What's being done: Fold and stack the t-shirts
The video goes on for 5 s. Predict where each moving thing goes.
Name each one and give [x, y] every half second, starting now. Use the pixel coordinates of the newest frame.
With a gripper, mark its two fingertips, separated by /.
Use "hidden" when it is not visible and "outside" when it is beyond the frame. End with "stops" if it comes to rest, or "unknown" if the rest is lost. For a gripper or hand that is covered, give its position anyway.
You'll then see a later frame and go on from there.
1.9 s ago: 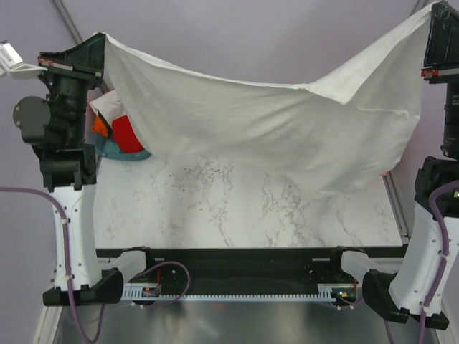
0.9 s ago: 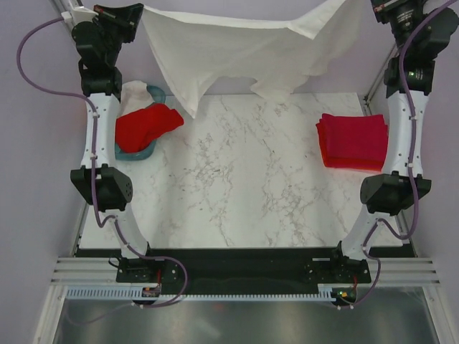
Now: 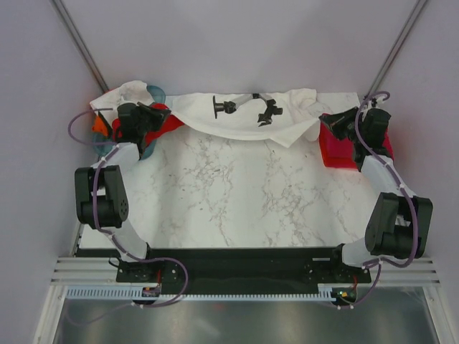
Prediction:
white t-shirt with robot print: [245, 117] [250, 127] [245, 139] [242, 149] [242, 160] [242, 161] [242, 155] [241, 153] stops
robot's left gripper: [170, 111]/[170, 111] [181, 136]/[181, 136] [165, 164]/[165, 164] [163, 184]/[163, 184] [159, 190]/[159, 190] [158, 195]/[158, 195] [156, 174]/[156, 174] [157, 160]/[157, 160] [160, 153]/[160, 153] stops
robot's right gripper: [321, 118]/[321, 118] [329, 138]/[329, 138] [321, 167]/[321, 167] [321, 180]/[321, 180] [324, 194]/[324, 194] [324, 185]/[324, 185] [328, 154]/[328, 154] [324, 139]/[324, 139] [321, 132]/[321, 132] [320, 123]/[320, 123] [315, 120]/[315, 120]

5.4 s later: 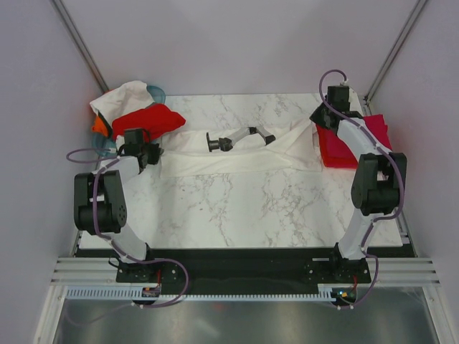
white t-shirt with robot print: [241, 149] [241, 149] [241, 149] [241, 149] [241, 149] [241, 149] [241, 149] [241, 149] [244, 144] [247, 140] [242, 150]
robot's left gripper: [162, 150]/[162, 150] [160, 153]/[162, 143] [160, 175]/[162, 165] [163, 181]/[164, 172] [162, 181]/[163, 173] [163, 179]/[164, 172] [164, 171]/[164, 171] [157, 166]/[157, 166] [139, 132]/[139, 132] [119, 108]/[119, 108] [142, 111]/[142, 111]
robot's right gripper: [314, 119]/[314, 119] [310, 119]/[317, 124] [316, 146]/[321, 152] [314, 169]/[318, 176] [317, 167]/[317, 167] [320, 165]/[320, 165] [321, 165]/[321, 165] [325, 152]/[325, 152] [338, 119]/[338, 119] [374, 86]/[374, 86] [340, 82]/[340, 82]

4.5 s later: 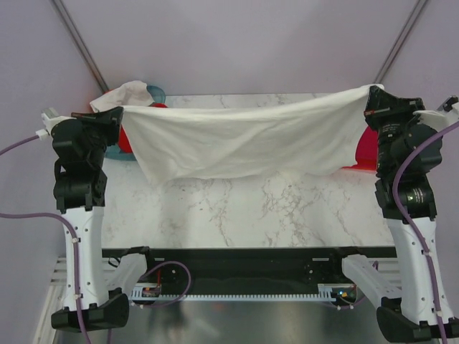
white t-shirt with robot print: [247, 140] [242, 150] [246, 104] [247, 116] [244, 146] [241, 158] [239, 165] stops
robot's left gripper: [119, 108]/[119, 108] [142, 111]/[142, 111] [141, 44]/[141, 44] [160, 124]/[160, 124] [165, 177]/[165, 177] [150, 195]/[150, 195] [145, 204]/[147, 193] [139, 188]/[144, 168] [156, 153]/[162, 133] [163, 134]/[169, 116] [168, 116]/[168, 116]
robot's right gripper: [374, 86]/[374, 86] [340, 82]/[340, 82] [363, 25]/[363, 25] [328, 124]/[328, 124] [324, 175]/[324, 175] [321, 194]/[321, 194] [321, 194]/[326, 202] [319, 174]/[326, 183] [303, 154]/[316, 168] [304, 148]/[316, 162] [304, 147]/[316, 161]

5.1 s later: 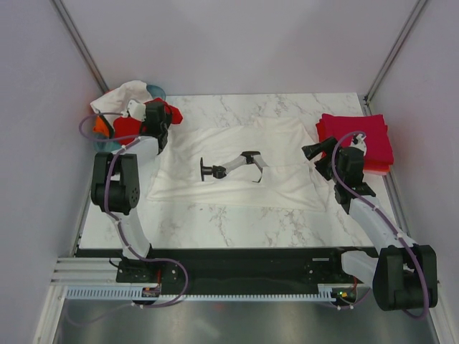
crumpled red t-shirt: [143, 122] [129, 126] [116, 126] [115, 124] [110, 122] stops
teal plastic basket: [129, 123] [129, 123] [129, 123] [129, 123] [123, 122] stops
grey-blue garment: hidden [153, 122] [153, 122] [152, 122] hidden [143, 122] [143, 122] [143, 122] [143, 122] [143, 122] hidden
robot's left gripper: [165, 113]/[165, 113] [114, 119]/[117, 97] [136, 121]/[148, 103] [172, 135]/[186, 127] [165, 128]/[178, 120] [161, 130]/[174, 121] [173, 129]/[184, 122] [175, 136]/[185, 130] [169, 130]/[180, 122] [170, 126]/[184, 117] [163, 110]/[179, 102]
robot's right gripper: [304, 148]/[315, 161] [303, 148]/[314, 161] [290, 152]/[301, 161] [279, 152]/[288, 156] [282, 152]/[291, 156] [287, 142]/[296, 146] [292, 127]/[292, 127] [294, 128]/[294, 128] [300, 122]/[300, 122] [297, 120]/[301, 122] [289, 115]/[296, 118]

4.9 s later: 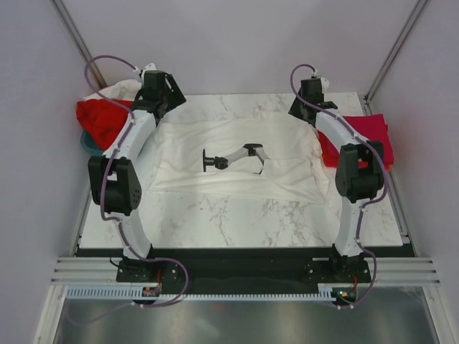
robot's left gripper: [165, 107]/[182, 99] [161, 159]/[176, 152] [164, 162]/[174, 157] [169, 162]/[169, 162] [163, 166]/[171, 162] [167, 163]/[174, 160] [166, 169]/[172, 166] [166, 165]/[166, 165] [161, 166]/[161, 166] stops
robot's right gripper: [292, 112]/[300, 115] [269, 150]/[276, 151] [264, 160]/[271, 160] [267, 162]/[273, 162] [267, 162]/[273, 162] [267, 162]/[273, 163] [265, 164]/[272, 164] [266, 166]/[272, 166] [266, 165]/[273, 166] [261, 160]/[270, 161] [265, 159]/[266, 159]

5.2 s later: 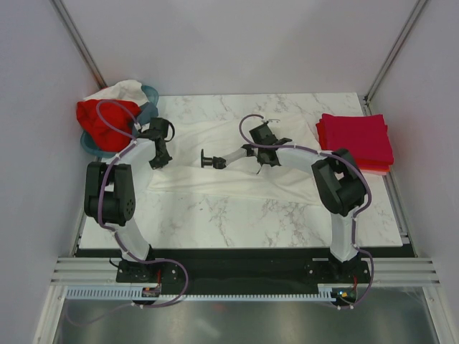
robot's left gripper: [160, 167]/[160, 167] [156, 164]/[156, 164] [155, 163]/[155, 163] [155, 155]/[166, 150] [201, 172]/[219, 167] [213, 175]/[229, 175] stops
robot's right gripper: [267, 158]/[267, 158] [270, 150]/[270, 150] [266, 152]/[273, 153] [288, 142]/[300, 146] [298, 153]/[306, 155] [297, 158]/[304, 161] [300, 160]/[305, 162] [304, 159]/[304, 159] [301, 148]/[301, 148] [296, 138]/[296, 138] [290, 138]/[301, 141]

